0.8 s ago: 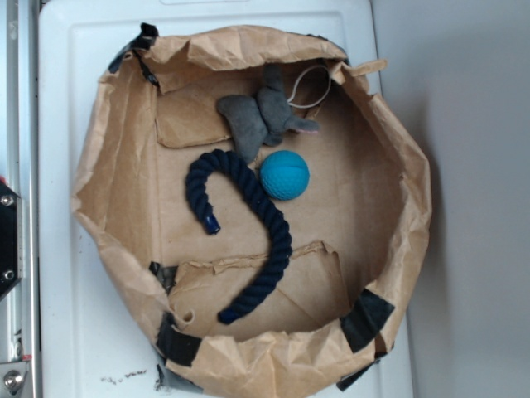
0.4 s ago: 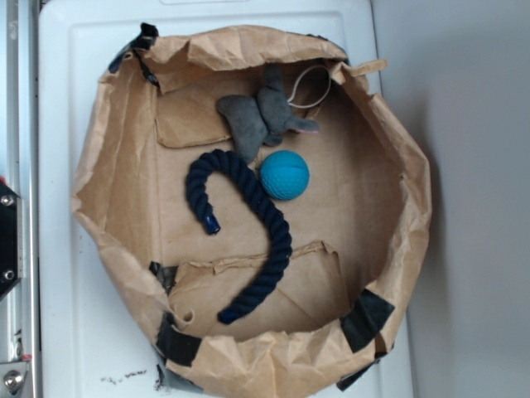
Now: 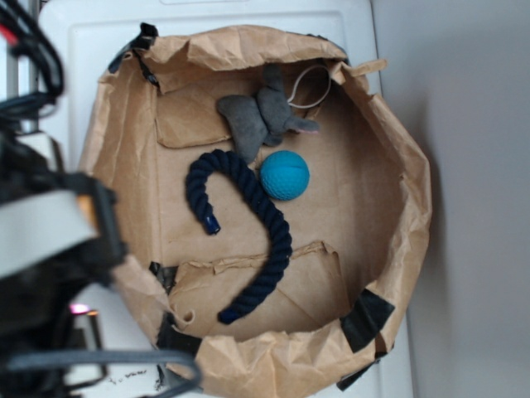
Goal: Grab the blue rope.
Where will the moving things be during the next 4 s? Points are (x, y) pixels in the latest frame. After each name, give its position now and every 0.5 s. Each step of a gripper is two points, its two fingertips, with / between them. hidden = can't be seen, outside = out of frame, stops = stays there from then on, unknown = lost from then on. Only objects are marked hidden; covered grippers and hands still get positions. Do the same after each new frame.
black robot gripper: (48, 267)/(108, 245) (72, 266)/(132, 244) (97, 264)/(157, 243) (131, 262)/(192, 240) (204, 260)/(265, 238) (238, 244)/(299, 223) (238, 230)/(299, 208) (235, 233)/(295, 212) (243, 241)/(300, 219)

